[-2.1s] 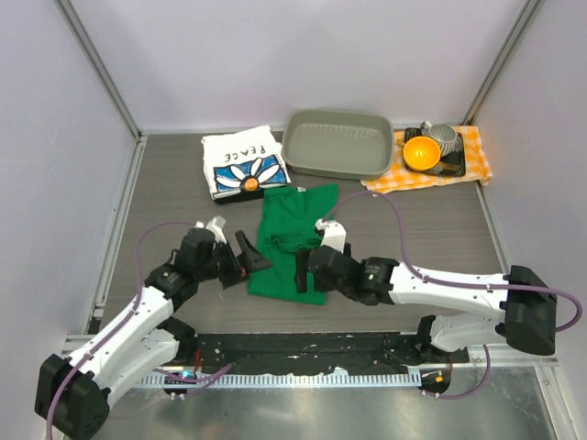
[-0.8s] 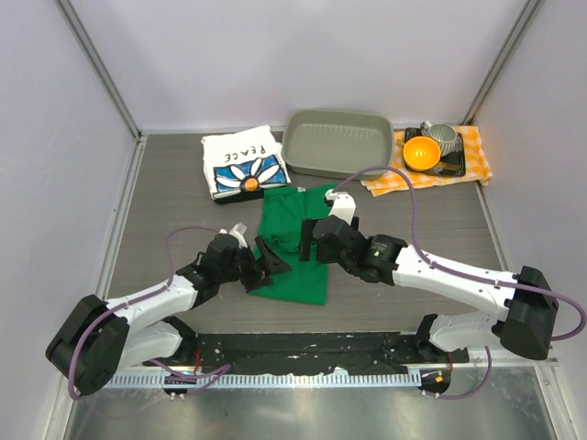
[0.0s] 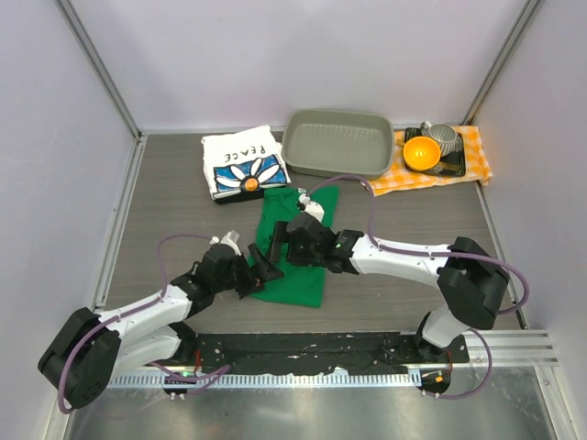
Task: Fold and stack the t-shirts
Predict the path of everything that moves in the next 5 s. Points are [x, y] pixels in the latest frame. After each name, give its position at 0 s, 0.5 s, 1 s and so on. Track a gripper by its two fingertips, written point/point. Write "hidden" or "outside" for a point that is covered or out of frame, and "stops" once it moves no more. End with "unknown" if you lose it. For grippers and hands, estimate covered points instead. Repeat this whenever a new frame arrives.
green t-shirt: [293, 246] [293, 247] [291, 248] [290, 249] [290, 249] [290, 249] [290, 249] [290, 249] [290, 255] [292, 263] [292, 253]
robot's left gripper: [263, 285]/[281, 273] [261, 286]/[279, 274] [258, 289]/[276, 276] [246, 285]/[270, 273] [235, 310]/[259, 297] [241, 296]/[263, 283] [254, 288]/[254, 287] [254, 288]/[254, 287] [258, 296]/[259, 296] [274, 321]/[275, 320] [278, 281]/[279, 281]
robot's right gripper: [268, 254]/[297, 257] [267, 246]/[294, 251] [282, 216]/[311, 218] [316, 264]/[347, 263] [311, 296]/[339, 296] [307, 296]/[333, 298] [303, 298]/[327, 302] [296, 303]/[313, 306] [305, 307]/[306, 307] [324, 322]/[324, 321] [316, 286]/[316, 286]

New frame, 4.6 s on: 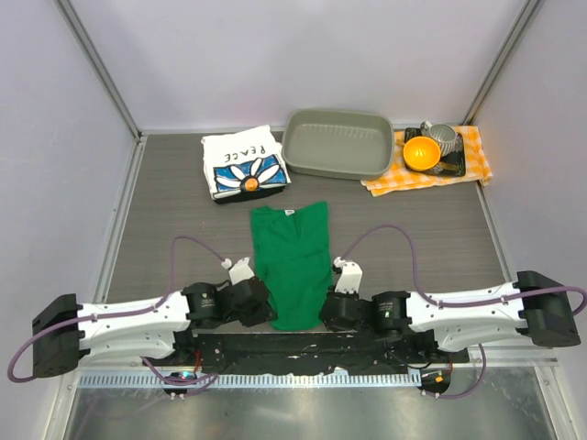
green t-shirt: [293, 266] [292, 248] [292, 240] [292, 238] [292, 233] [291, 229] [291, 230] [296, 239] [301, 266] [301, 275] [299, 274]
robot's left gripper: [274, 315]/[275, 314] [271, 270]/[271, 269] [265, 249]/[266, 249] [264, 232]/[265, 232] [245, 223]/[268, 205] [249, 211]/[275, 196] [273, 236]/[297, 224] [284, 257]/[306, 247] [293, 296]/[318, 292] [269, 274]/[294, 269] [261, 273]/[289, 269]
robot's right gripper: [322, 315]/[323, 315] [324, 267]/[325, 267] [320, 244]/[320, 244] [319, 224]/[320, 224] [299, 204]/[325, 208] [311, 185]/[341, 189] [308, 215]/[335, 217] [310, 214]/[338, 216] [300, 219]/[325, 223] [291, 241]/[310, 250] [279, 240]/[297, 250]

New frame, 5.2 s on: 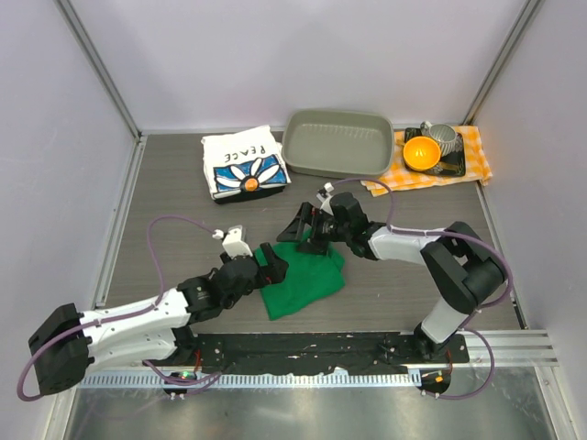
robot's left gripper: [259, 267]/[286, 262] [272, 250]/[299, 246] [279, 247]/[306, 244] [278, 257]/[304, 254] [273, 239]/[301, 236] [235, 283]/[264, 275] [234, 289]/[261, 280] [234, 295]/[262, 286] [233, 293]/[260, 282] [233, 294]/[258, 280] [246, 296]/[261, 278]
robot's right gripper: [279, 239]/[296, 248] [282, 245]/[297, 252] [294, 208]/[315, 209] [320, 220]/[345, 219] [320, 256]/[347, 251] [299, 283]/[322, 256] [311, 315]/[312, 286] [313, 308]/[312, 285] [306, 296]/[307, 288] [306, 291]/[306, 289] [300, 289]/[301, 286]

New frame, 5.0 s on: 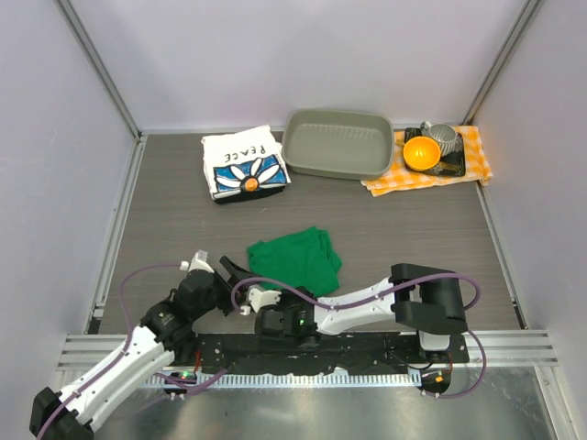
green t-shirt: [294, 267] [293, 264] [293, 266] [298, 270] [302, 251] [306, 232] [311, 212] [292, 186] [272, 160] [251, 137] [250, 162]
robot's left gripper: [246, 296]/[261, 278] [249, 297]/[265, 278] [256, 284]/[270, 265] [265, 275]/[279, 255] [277, 267]/[278, 266] [299, 234]/[300, 234] [304, 195]/[306, 195] [291, 158]/[292, 158] [263, 136]/[264, 136] [233, 120]/[234, 119] [227, 161]/[228, 159]
robot's right gripper: [300, 288]/[301, 286] [296, 280]/[297, 278] [295, 279]/[296, 277] [295, 287]/[297, 284] [296, 292]/[299, 288] [306, 285]/[337, 266] [328, 282]/[362, 271] [332, 292]/[365, 281] [329, 298]/[362, 288] [328, 300]/[360, 290] [320, 301]/[352, 289]

